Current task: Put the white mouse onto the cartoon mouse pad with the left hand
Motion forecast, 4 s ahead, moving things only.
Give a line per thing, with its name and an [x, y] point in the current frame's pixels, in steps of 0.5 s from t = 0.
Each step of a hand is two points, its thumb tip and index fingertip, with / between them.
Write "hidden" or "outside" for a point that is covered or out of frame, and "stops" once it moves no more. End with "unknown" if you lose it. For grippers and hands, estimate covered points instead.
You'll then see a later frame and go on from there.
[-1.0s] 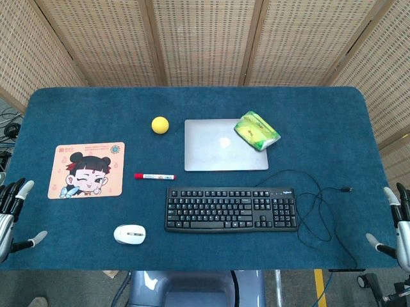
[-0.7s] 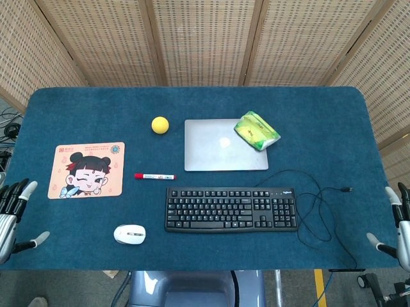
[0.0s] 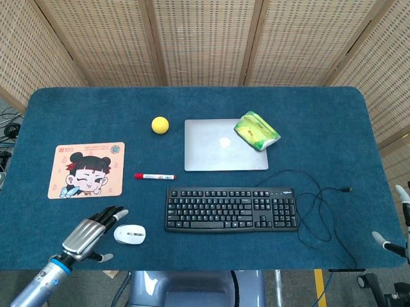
white computer mouse: [129, 234] [129, 234] [128, 233] [108, 207] [83, 178] [81, 171] [89, 168] [92, 165] [92, 165]
left robot hand: [112, 256]/[127, 211] [126, 251]/[142, 219] [131, 245]/[139, 221] [114, 217]/[113, 193] [92, 180]/[84, 165] [90, 169]/[79, 160] [97, 166]/[86, 158] [99, 160]/[70, 139] [83, 142]/[56, 104]

